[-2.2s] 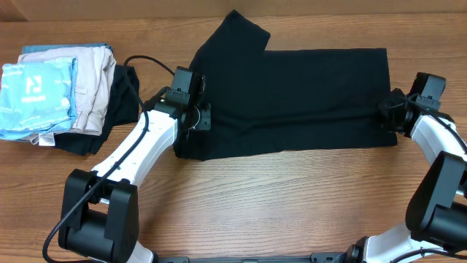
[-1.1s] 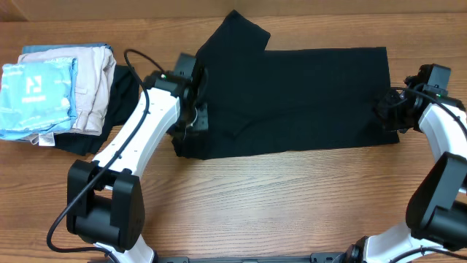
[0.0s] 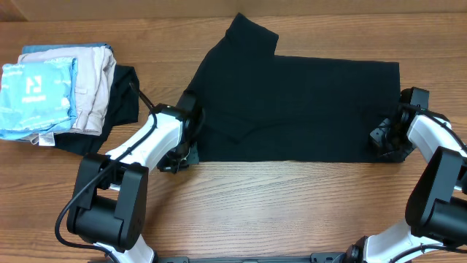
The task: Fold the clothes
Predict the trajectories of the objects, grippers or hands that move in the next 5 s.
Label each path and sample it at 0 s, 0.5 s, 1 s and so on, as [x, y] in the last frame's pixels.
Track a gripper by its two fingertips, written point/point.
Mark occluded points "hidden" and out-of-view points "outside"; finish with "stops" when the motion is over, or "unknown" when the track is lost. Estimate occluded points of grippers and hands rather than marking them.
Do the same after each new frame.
black t-shirt: [291, 107] [291, 107] [287, 112] [285, 115] stops
robot's left gripper: [178, 169]/[178, 169] [190, 137]/[190, 137] [189, 163]/[189, 163] [192, 172]/[192, 172] [200, 59]/[228, 60] [222, 63]/[224, 63] [212, 63]/[216, 63] [202, 74]/[210, 74] [207, 29]/[227, 30] [209, 44]/[227, 45] [209, 45]/[227, 46]
robot's right gripper: [381, 150]/[381, 150] [381, 148]/[381, 148] [381, 148]/[381, 148] [383, 139]/[386, 142] [382, 84]/[399, 97] [389, 61]/[398, 66] [378, 70]/[395, 77] [376, 71]/[396, 80] [381, 50]/[404, 58] [365, 55]/[392, 59] [364, 66]/[386, 69]

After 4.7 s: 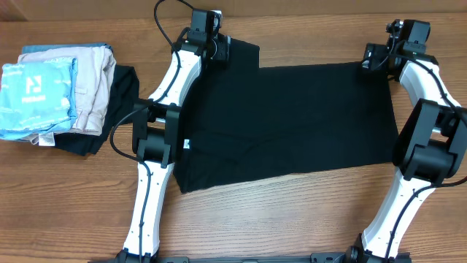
black t-shirt: [282, 118] [282, 118] [282, 118] [283, 120] [285, 125] [286, 133] [286, 139] [284, 145] [282, 148] stops
robot's left gripper: [209, 44]/[227, 45] [212, 46]/[221, 46] [213, 49]/[213, 49] [208, 49]/[208, 49] [204, 67]/[204, 67] [201, 83]/[201, 83] [198, 132]/[198, 132] [198, 165]/[198, 165] [193, 173]/[197, 173] [186, 150]/[202, 150] [215, 152]/[215, 152]
robot's right gripper: [367, 55]/[395, 59] [372, 68]/[379, 69] [376, 67]/[376, 67] [378, 63]/[378, 63] [374, 65]/[374, 65] [386, 74]/[386, 74] [390, 97]/[390, 97] [391, 118]/[391, 118] [382, 145]/[386, 147] [374, 117]/[387, 124] [321, 140]/[321, 140]

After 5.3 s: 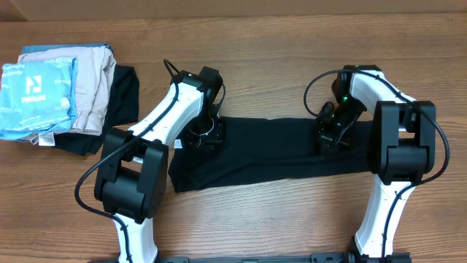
black t-shirt: [279, 150] [279, 150] [278, 148] [272, 139] [271, 138] [271, 138] [271, 138] [271, 138] [271, 138] [273, 137] [278, 133]
robot's left gripper: [211, 151]/[213, 151] [212, 148]/[213, 148] [202, 160]/[202, 160] [198, 129]/[198, 129] [195, 129]/[197, 129] [190, 128]/[193, 128] [190, 129]/[193, 129] [187, 95]/[217, 95] [191, 100]/[224, 101] [191, 100]/[225, 100] [161, 98]/[189, 92]
robot's right gripper: [317, 158]/[317, 158] [317, 143]/[317, 143] [309, 140]/[309, 140] [306, 141]/[306, 141] [323, 168]/[323, 168] [355, 159]/[355, 159] [381, 171]/[382, 171] [373, 132]/[402, 152] [379, 159]/[400, 178] [376, 150]/[381, 154] [394, 140]/[394, 140]

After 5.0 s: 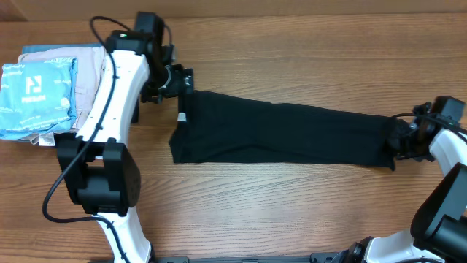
black t-shirt: [277, 133] [281, 131] [269, 131] [257, 130] [252, 130] stops
robot's left gripper: [164, 98]/[193, 92] [240, 86]/[240, 86] [201, 86]/[201, 86] [191, 86]/[191, 86] [191, 88]/[191, 88] [190, 89]/[192, 89] [258, 107]/[258, 107] [262, 128]/[262, 128] [250, 132]/[259, 131] [249, 129]/[263, 129] [258, 134]/[258, 134]
robot's right gripper: [391, 140]/[391, 140] [397, 114]/[397, 114] [324, 105]/[325, 105] [285, 110]/[285, 110] [266, 122]/[267, 122] [246, 122]/[272, 117] [300, 104]/[300, 104] [301, 110]/[301, 110] stops

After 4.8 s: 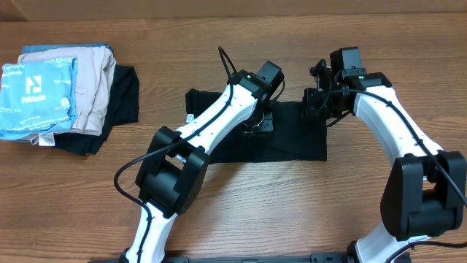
black t-shirt: [252, 130] [252, 130] [252, 130] [252, 130] [252, 130] [252, 130] [252, 130] [263, 128] [281, 123] [285, 123] [290, 118]
robot's left gripper: [253, 132]/[258, 132] [256, 141]/[257, 141] [261, 113]/[264, 113] [260, 111]/[260, 111] [251, 105]/[254, 105] [251, 107]/[257, 108] [251, 107]/[258, 108] [255, 107]/[255, 107] [287, 111]/[287, 111] [286, 125]/[286, 125] [278, 108]/[278, 108]
robot's right gripper: [300, 110]/[303, 111] [300, 110]/[303, 111] [303, 107]/[303, 107] [305, 111]/[305, 111] [338, 107]/[349, 109] [328, 127]/[343, 132] [313, 131]/[323, 132] [324, 127]/[325, 127] [350, 112]/[350, 112] stops

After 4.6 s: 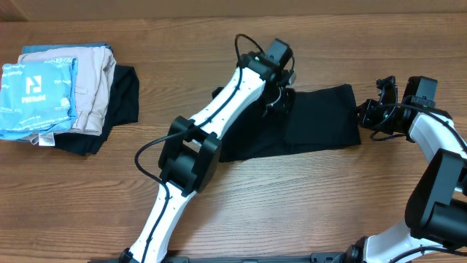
black t-shirt: [285, 123] [292, 117] [298, 111] [291, 112] [282, 116] [276, 113] stops
robot's left gripper: [286, 114]/[286, 114] [279, 106]/[280, 106] [251, 80]/[251, 80] [217, 85]/[217, 85] [204, 90]/[204, 90] [213, 82]/[213, 82] [261, 73]/[261, 73] [255, 76]/[257, 76] [249, 98]/[249, 98] [261, 92]/[261, 92] [253, 76]/[253, 76]
robot's right gripper: [351, 113]/[351, 113] [351, 115]/[351, 115] [367, 81]/[368, 81] [298, 85]/[299, 85] [262, 95]/[262, 95] [281, 81]/[288, 81] [294, 116]/[294, 116] [291, 129]/[291, 129] [289, 86]/[289, 86] [281, 77]/[281, 77] [269, 132]/[269, 132]

